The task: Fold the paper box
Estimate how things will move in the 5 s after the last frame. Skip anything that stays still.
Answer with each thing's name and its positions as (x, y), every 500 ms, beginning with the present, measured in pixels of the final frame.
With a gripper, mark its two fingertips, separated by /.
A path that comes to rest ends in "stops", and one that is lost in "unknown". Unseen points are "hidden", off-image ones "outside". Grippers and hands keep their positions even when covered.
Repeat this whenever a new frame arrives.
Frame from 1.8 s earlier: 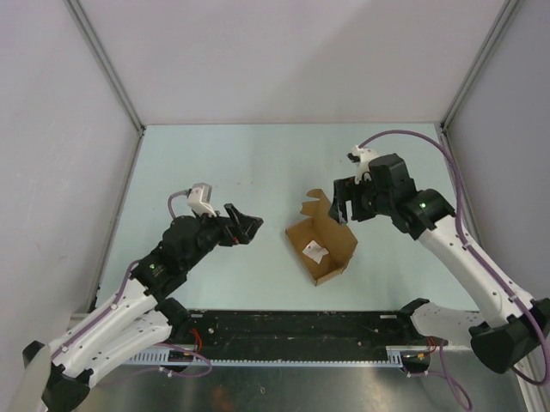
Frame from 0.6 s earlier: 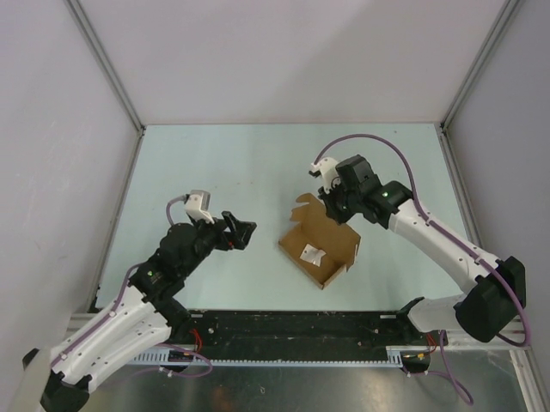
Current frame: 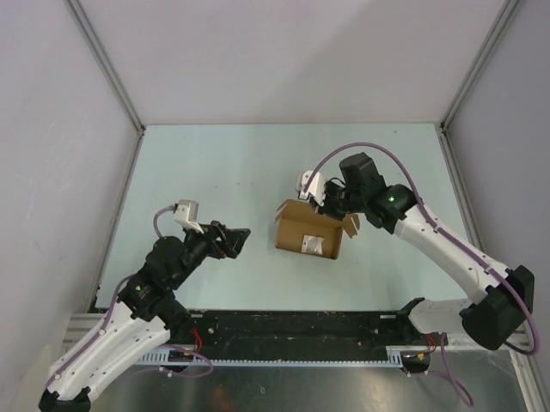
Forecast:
brown cardboard box: (312, 229) (307, 239) (306, 238) (306, 234) (306, 232) (306, 232) (304, 233) (299, 235) stops
robot's left gripper: (226, 225)/(248, 229) (226, 233)/(248, 235) (226, 234)/(248, 236) (224, 234)/(247, 235) (225, 234)/(248, 231) (244, 226)/(259, 223) (257, 227)/(268, 226) (265, 229)/(272, 229) (259, 238)/(266, 238) (232, 210)/(253, 208) (236, 174)/(256, 165)
robot's right gripper: (314, 207)/(314, 207) (302, 219)/(302, 218) (300, 227)/(298, 214) (306, 188)/(318, 173) (374, 178)/(388, 180) (359, 210)/(360, 211) (337, 217)/(338, 217) (330, 227)/(331, 227) (337, 234)/(340, 235) (355, 211)/(373, 221) (342, 187)/(356, 200)

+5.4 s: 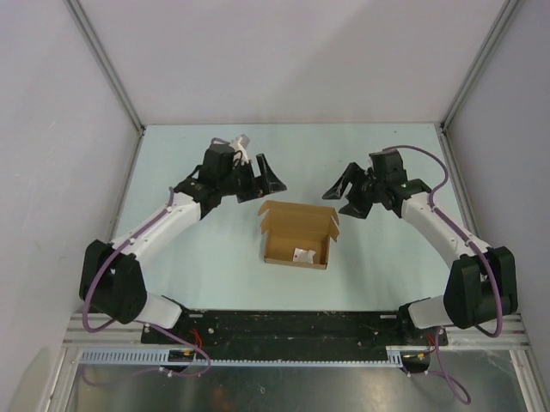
brown cardboard box: (298, 234) (298, 240) (298, 244) (298, 246) (298, 247) (298, 248) (298, 248) stops
robot's left gripper: (264, 194)/(284, 187) (264, 218)/(284, 212) (266, 222)/(285, 216) (267, 227)/(285, 222) (266, 231)/(285, 226) (269, 233)/(288, 228) (270, 232)/(289, 226) (269, 233)/(289, 227) (264, 243)/(283, 237) (260, 248)/(280, 242) (254, 257)/(274, 252)
robot's right gripper: (325, 197)/(340, 210) (317, 208)/(334, 219) (318, 212)/(335, 223) (317, 217)/(335, 228) (318, 221)/(336, 231) (315, 222)/(333, 232) (313, 218)/(331, 229) (313, 224)/(330, 236) (312, 229)/(330, 240) (313, 234)/(332, 243) (317, 242)/(337, 250)

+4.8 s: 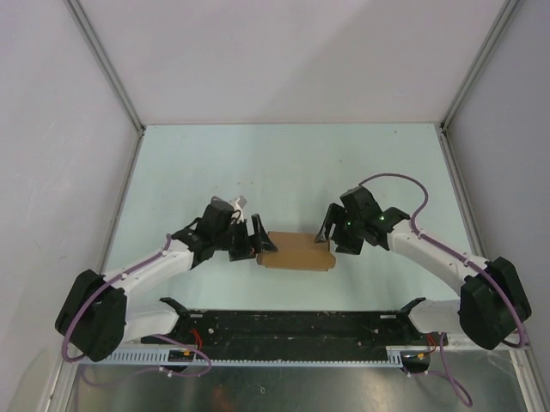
robot's left gripper: (256, 255)/(276, 249) (251, 261)/(271, 255) (250, 264)/(271, 259) (249, 266)/(269, 260) (251, 257)/(270, 252) (248, 255)/(267, 250) (248, 254)/(266, 250) (246, 250)/(264, 247) (254, 256)/(272, 255) (254, 261)/(272, 261) (256, 260)/(274, 260)
robot's right gripper: (316, 241)/(336, 249) (317, 248)/(338, 255) (320, 251)/(341, 256) (321, 253)/(342, 257) (321, 252)/(343, 257) (320, 256)/(342, 261) (319, 258)/(341, 262) (320, 256)/(341, 261) (316, 264)/(337, 267) (317, 269)/(335, 272) (315, 268)/(330, 270)

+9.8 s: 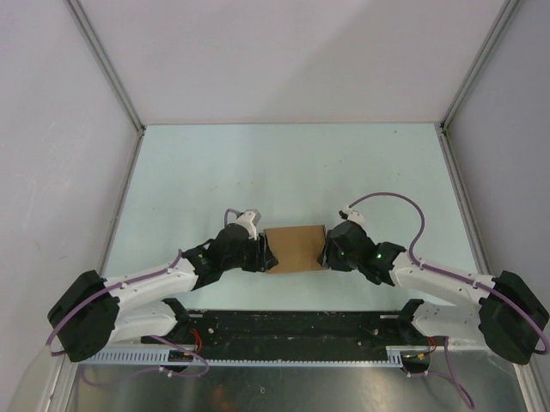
robot's left gripper: (266, 260)/(277, 261) (265, 263)/(277, 265) (262, 268)/(276, 269) (266, 268)/(275, 269) (267, 269)/(275, 269) (266, 267)/(274, 268) (266, 263)/(275, 264) (277, 223)/(286, 226) (296, 232)/(302, 236) (301, 239)/(307, 243) (302, 239)/(307, 242)
robot's right gripper: (319, 260)/(328, 261) (319, 260)/(328, 261) (319, 260)/(328, 261) (319, 260)/(328, 261) (319, 260)/(329, 261) (321, 262)/(329, 263) (321, 257)/(330, 258) (324, 251)/(333, 253) (335, 246)/(343, 247) (339, 261)/(344, 262) (329, 263)/(334, 264)

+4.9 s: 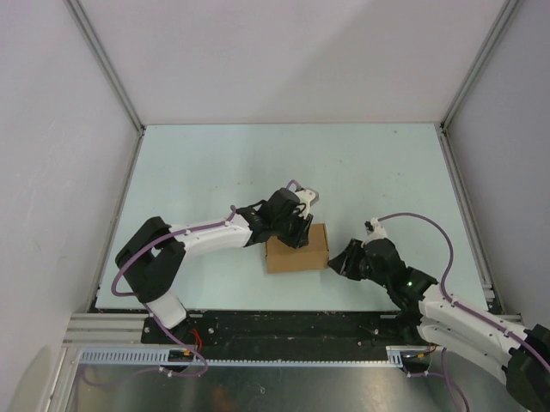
robot's right gripper: (329, 263)/(334, 264) (325, 261)/(334, 262) (324, 256)/(330, 257) (324, 253)/(327, 254) (324, 253)/(326, 253) (321, 254)/(326, 254) (320, 255)/(324, 256) (319, 256)/(322, 256) (319, 253)/(329, 254) (325, 254)/(332, 254) (323, 256)/(329, 257)

